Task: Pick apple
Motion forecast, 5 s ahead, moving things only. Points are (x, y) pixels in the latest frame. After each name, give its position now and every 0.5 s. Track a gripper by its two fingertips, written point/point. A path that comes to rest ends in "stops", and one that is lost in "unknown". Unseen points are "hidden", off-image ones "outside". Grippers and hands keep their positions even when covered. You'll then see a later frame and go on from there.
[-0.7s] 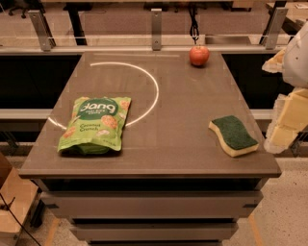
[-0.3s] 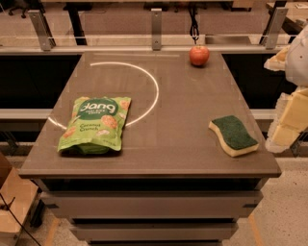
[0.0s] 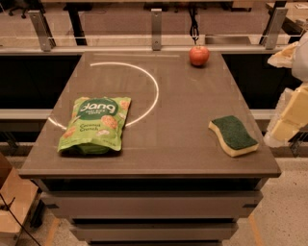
robot gripper: (269, 141)/(269, 61) (258, 120)/(267, 48) (248, 106)/(262, 42) (237, 96)/(256, 40) (226, 86)/(250, 38) (207, 80)/(236, 42) (199, 74)/(232, 43) (194, 69)/(230, 43) (189, 67)/(226, 42) (183, 64)/(221, 40) (180, 62)/(218, 38)

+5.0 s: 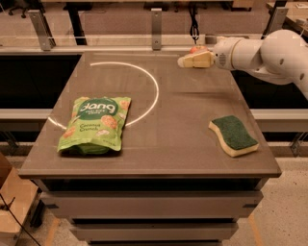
red apple: (199, 56) (199, 56) (199, 56) (199, 56) (199, 56) (199, 56) (199, 56) (198, 56) (198, 56) (197, 53) (196, 50)
robot gripper: (180, 62)/(218, 38) (180, 61)/(219, 39) (181, 61)/(222, 39) (182, 60)/(224, 40) (181, 58)/(223, 42) (179, 58)/(221, 43) (181, 59)/(216, 45) (185, 59)/(210, 48) (189, 59)/(205, 50) (189, 56)/(204, 48) (188, 53)/(204, 45)

